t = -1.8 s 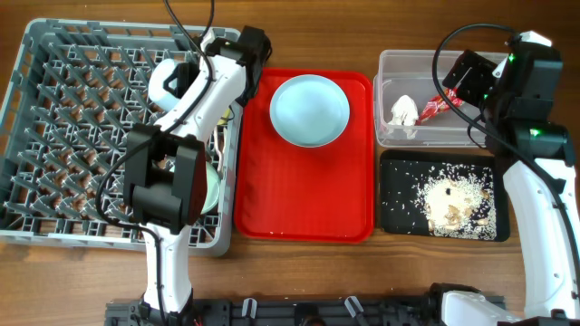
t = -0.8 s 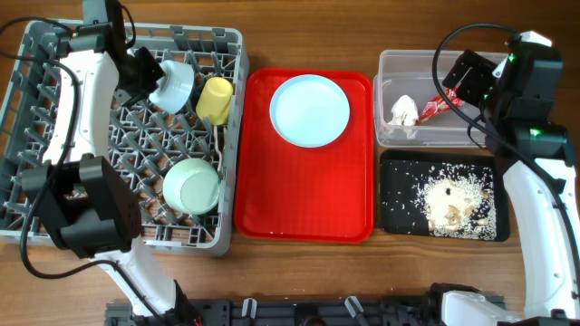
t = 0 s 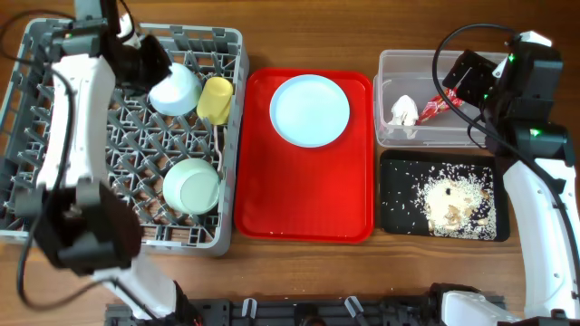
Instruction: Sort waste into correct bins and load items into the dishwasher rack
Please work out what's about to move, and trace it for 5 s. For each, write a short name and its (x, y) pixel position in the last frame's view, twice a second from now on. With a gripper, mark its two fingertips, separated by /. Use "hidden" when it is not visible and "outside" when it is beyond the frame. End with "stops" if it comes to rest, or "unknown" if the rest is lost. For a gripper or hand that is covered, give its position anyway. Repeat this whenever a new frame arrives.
light blue plate: (309, 110) (309, 110) (317, 121) (325, 131) (330, 140) (328, 141) (324, 142) (287, 106) (169, 89) (123, 119) (130, 134)
robot's left gripper: (171, 71)/(171, 71) (300, 109)/(307, 109) (279, 119)/(291, 118) (278, 127)/(285, 127) (319, 165)/(319, 165) (272, 126)/(288, 125) (278, 146)/(289, 145) (269, 143)/(269, 143) (99, 69)/(99, 69) (103, 96)/(103, 96) (129, 113)/(138, 123)

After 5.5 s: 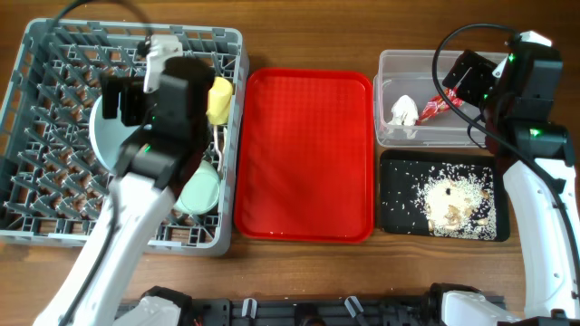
robot's left gripper: (100, 77)/(154, 77) (176, 97)/(222, 86) (185, 136)/(229, 123) (185, 137)/(230, 124) (185, 137)/(230, 124) (186, 137)/(230, 124) (186, 137)/(230, 124) (186, 137)/(230, 124) (186, 137)/(230, 124) (180, 136)/(225, 124) (119, 215)/(171, 209)
robot's right gripper: (460, 59)/(505, 81) (460, 59)/(505, 81) (460, 59)/(505, 81) (460, 59)/(505, 81) (524, 61)/outside (502, 157)/(566, 162) (419, 159)/(470, 155) (417, 165)/(467, 164) stops

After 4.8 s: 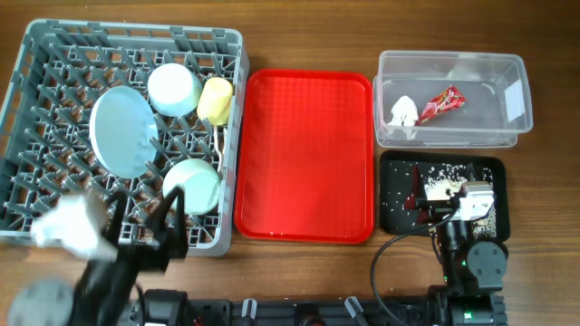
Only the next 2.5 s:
robot's left gripper: (124, 187)/(178, 182) (106, 168)/(161, 176) (153, 163)/(196, 165) (152, 171)/(201, 174) stops

